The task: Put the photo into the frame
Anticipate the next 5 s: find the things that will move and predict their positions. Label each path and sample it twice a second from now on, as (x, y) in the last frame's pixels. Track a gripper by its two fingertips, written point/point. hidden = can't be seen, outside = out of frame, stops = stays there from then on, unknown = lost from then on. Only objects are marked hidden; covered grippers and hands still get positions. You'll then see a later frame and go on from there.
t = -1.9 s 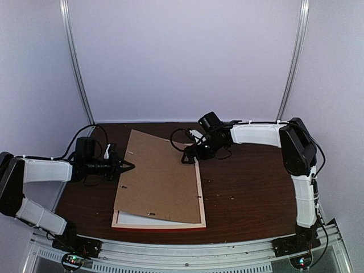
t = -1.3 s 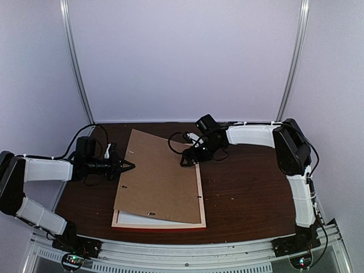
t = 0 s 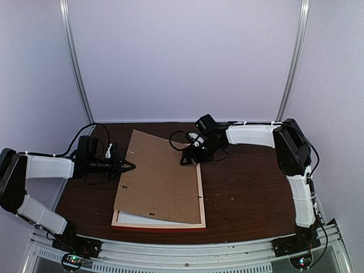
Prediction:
robot's right gripper: (181, 164)/(196, 163) (181, 164)/(196, 164) (182, 170)/(197, 170) (184, 177)/(200, 175) (184, 193)/(199, 189) (183, 200)/(199, 194) (184, 201)/(200, 196) (183, 200)/(199, 196) (183, 200)/(199, 197) (180, 203)/(196, 202) (179, 205)/(195, 204)

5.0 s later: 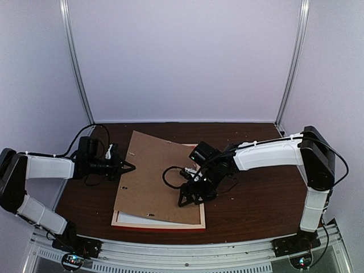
brown backing board: (160, 177) (161, 177) (162, 178) (162, 179) (162, 179) (162, 179) (162, 179) (162, 179) (163, 180) (163, 181) (165, 184)
robot's left gripper: (134, 169)/(134, 169) (135, 170)/(135, 169) (135, 172)/(136, 172) (135, 173)/(136, 172) (135, 173)/(136, 172) (135, 173)/(136, 172) (136, 174)/(136, 173) (136, 174)/(136, 173) (136, 174)/(137, 173) (136, 176)/(137, 175) (135, 184)/(138, 181)
robot's right gripper: (179, 205)/(196, 203) (184, 191)/(203, 189) (187, 187)/(206, 186) (181, 196)/(199, 193) (182, 203)/(200, 199) (180, 205)/(197, 202) (178, 198)/(196, 195) (182, 199)/(200, 196) (182, 201)/(201, 198) (186, 184)/(205, 182) (194, 181)/(212, 180)

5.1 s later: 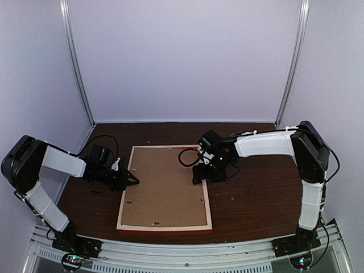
brown backing board: (165, 185) (166, 185) (166, 185) (165, 185) (162, 186) (160, 187) (158, 188) (157, 189) (158, 189) (169, 188) (177, 189)
red wooden picture frame: (165, 185) (166, 185) (166, 185) (165, 186) (162, 187) (160, 188) (158, 189) (157, 189) (158, 189) (169, 189) (177, 189)
robot's left gripper: (135, 186)/(139, 182) (136, 186)/(142, 182) (135, 186)/(145, 181) (133, 187)/(144, 182) (129, 188)/(142, 183) (126, 190)/(140, 184) (121, 192)/(136, 187) (115, 190)/(132, 185) (113, 189)/(131, 187) (123, 190)/(138, 187) (139, 189)/(153, 187)
robot's right gripper: (194, 182)/(212, 181) (194, 181)/(207, 180) (195, 180)/(207, 180) (195, 179)/(206, 179) (193, 178)/(205, 178) (190, 176)/(202, 176) (191, 175)/(202, 175) (190, 176)/(201, 176) (190, 176)/(201, 176) (193, 178)/(204, 178) (212, 181)/(220, 181)

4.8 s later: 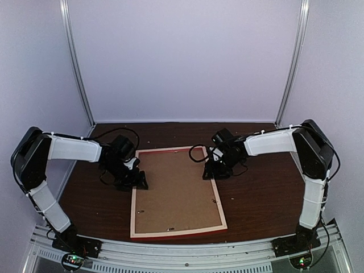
robot's left gripper: (134, 191)/(148, 188) (140, 182)/(155, 181) (140, 178)/(155, 178) (138, 177)/(153, 178) (135, 177)/(150, 178) (137, 177)/(150, 178) (140, 173)/(149, 174) (141, 173)/(148, 173) (140, 175)/(146, 175) stops
robot's right gripper: (203, 178)/(213, 178) (217, 181)/(224, 181) (216, 180)/(223, 180) (216, 181)/(221, 181) stops

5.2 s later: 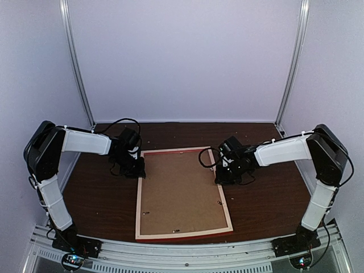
brown backing board: (180, 190) (180, 190) (181, 188) (183, 181) (186, 176) stops
red wooden picture frame: (180, 191) (180, 191) (181, 188) (183, 181) (186, 176) stops
robot's left gripper: (139, 177)/(145, 176) (140, 177)/(146, 176) (136, 175)/(150, 172) (136, 184)/(152, 182) (137, 185)/(153, 188) (138, 189)/(152, 194) (140, 187)/(153, 193) (144, 188)/(153, 190) (142, 191)/(149, 192) (140, 190)/(150, 192) (137, 190)/(150, 192)
robot's right gripper: (216, 182)/(219, 183) (215, 182)/(219, 182) (217, 181)/(220, 181) (221, 173)/(224, 174) stops

